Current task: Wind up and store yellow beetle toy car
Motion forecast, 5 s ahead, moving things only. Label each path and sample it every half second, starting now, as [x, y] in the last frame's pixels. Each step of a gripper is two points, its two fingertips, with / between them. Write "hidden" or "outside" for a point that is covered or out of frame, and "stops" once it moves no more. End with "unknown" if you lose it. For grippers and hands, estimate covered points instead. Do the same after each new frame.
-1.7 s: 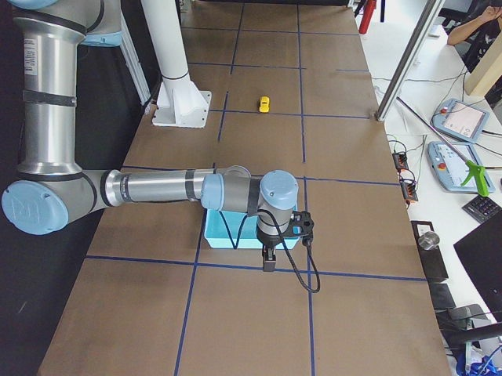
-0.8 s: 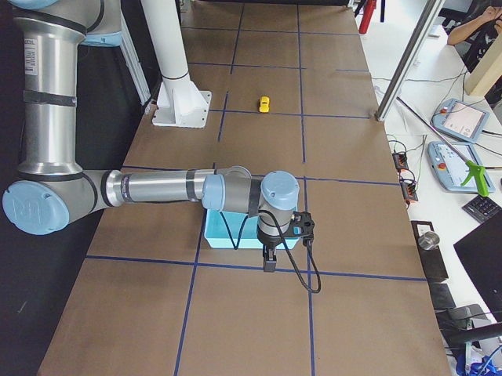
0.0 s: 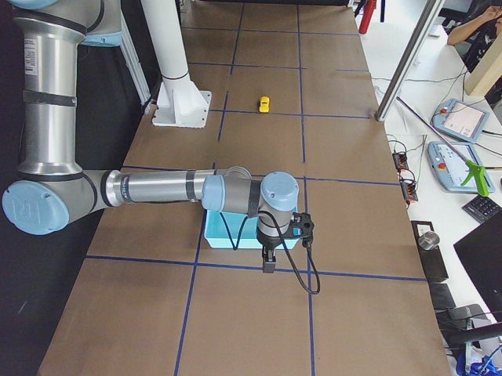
robot's left gripper: outside outside/[270, 2] outside/[270, 2] [281, 12]/[271, 19] [281, 36]/[267, 41] [271, 61]/[255, 63] [271, 83]/[254, 83] [267, 95]/[250, 94] [265, 101]/[248, 100] [268, 105]/[251, 104] [270, 110]/[253, 109]

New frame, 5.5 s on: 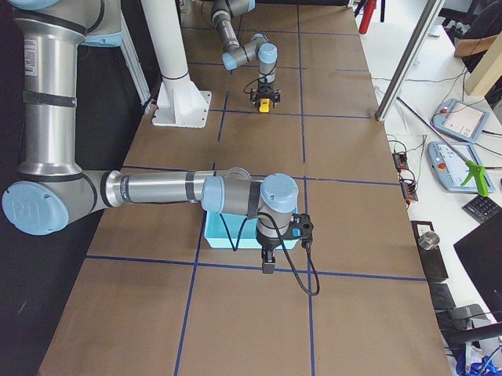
yellow beetle toy car: [264, 104] [264, 104] [265, 103] [267, 102] [269, 101] [269, 102] [269, 99] [270, 90] [271, 81] [272, 77] [274, 86]
robot's left gripper: [270, 111]/[254, 110] [268, 112]/[256, 112] [267, 111]/[258, 111] [269, 109]/[260, 108] [272, 110]/[262, 109] [272, 111]/[263, 110] [271, 110]/[262, 109] [271, 104]/[263, 103] [273, 92]/[264, 92] [274, 80]/[266, 80] [282, 68]/[267, 68]

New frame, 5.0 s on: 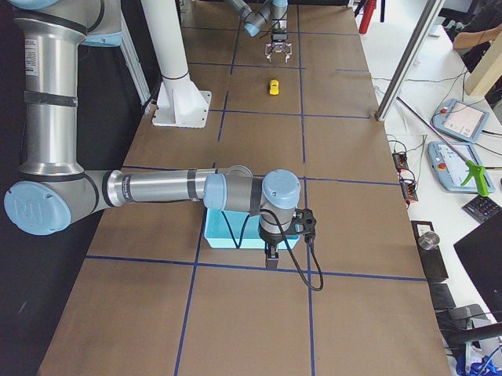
yellow beetle toy car: [274, 87] hidden hidden hidden hidden hidden hidden hidden [274, 180] stops
robot's left gripper: [282, 68]/[268, 68] [284, 65]/[269, 65] [288, 52]/[273, 53] [289, 35]/[276, 38] [289, 13]/[280, 18] outside/[276, 3] outside/[268, 0] outside/[266, 0] outside stops
robot's right gripper: [268, 236]/[269, 264] [268, 236]/[270, 263] [268, 236]/[270, 263] [268, 235]/[270, 263] [268, 235]/[270, 262] [270, 223]/[274, 250] [274, 197]/[283, 221] [278, 167]/[294, 183] [266, 155]/[286, 162] [263, 170]/[284, 173] [265, 179]/[286, 180]

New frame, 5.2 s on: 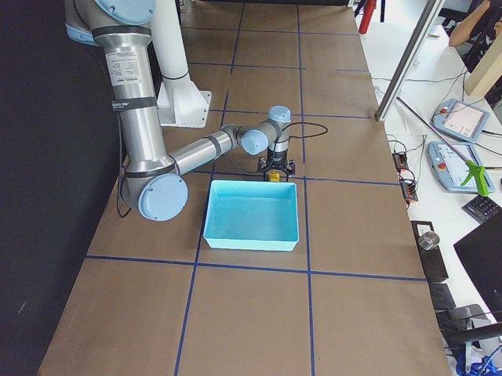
yellow beetle toy car: [274, 180] [274, 180] [273, 178] [271, 176] [268, 179] [265, 197] [262, 214] [259, 222] stops
robot's right gripper: [265, 179]/[285, 181] [264, 181]/[285, 183] [265, 185]/[284, 186] [265, 183]/[276, 184] [262, 168]/[273, 169] [256, 174]/[269, 174] [251, 209]/[264, 210] [255, 228]/[267, 229] [251, 222]/[263, 223] [249, 222]/[261, 223] [245, 219]/[265, 221]

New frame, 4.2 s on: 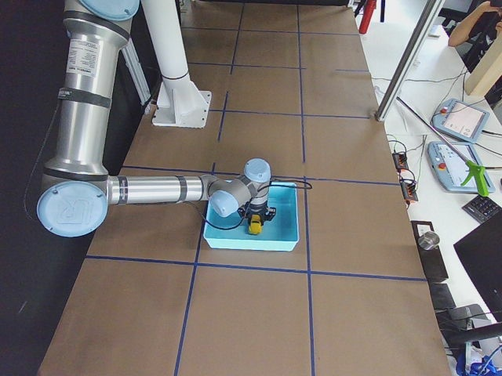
robot's right gripper: [250, 222]/[262, 223] [248, 221]/[261, 222] [243, 215]/[265, 218] [241, 203]/[264, 212] [259, 198]/[272, 219] [265, 218]/[265, 244] [257, 243]/[253, 271] [259, 247]/[255, 275] stops

